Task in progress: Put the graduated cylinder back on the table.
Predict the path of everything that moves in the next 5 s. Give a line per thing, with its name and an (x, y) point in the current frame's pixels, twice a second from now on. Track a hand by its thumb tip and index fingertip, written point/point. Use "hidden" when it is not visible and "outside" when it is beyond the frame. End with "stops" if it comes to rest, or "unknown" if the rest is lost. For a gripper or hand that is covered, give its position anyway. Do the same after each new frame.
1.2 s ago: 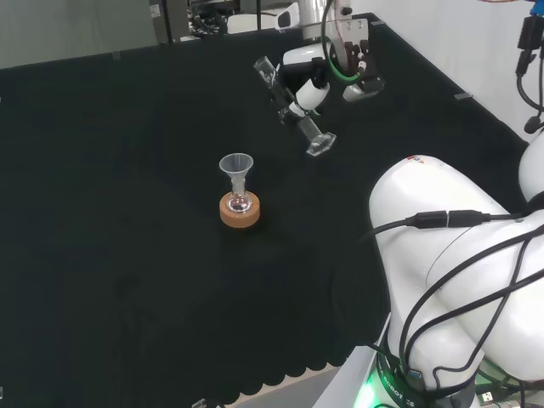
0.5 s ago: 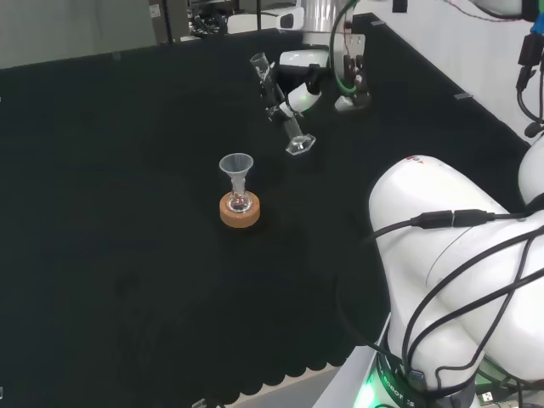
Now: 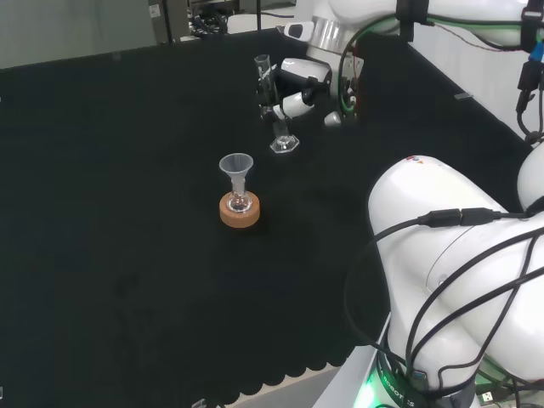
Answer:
clear glass graduated cylinder: (274, 104) (276, 108) (274, 114) stops
five-fingered robot hand: (265, 113)/(262, 87) (268, 117)/(265, 92) (265, 124)/(264, 96) (264, 129)/(261, 100) (264, 129)/(261, 101) (264, 131)/(258, 105) (265, 130)/(258, 105) (266, 127)/(257, 96) (266, 124)/(256, 87) (274, 116)/(267, 72) (287, 103)/(284, 54)

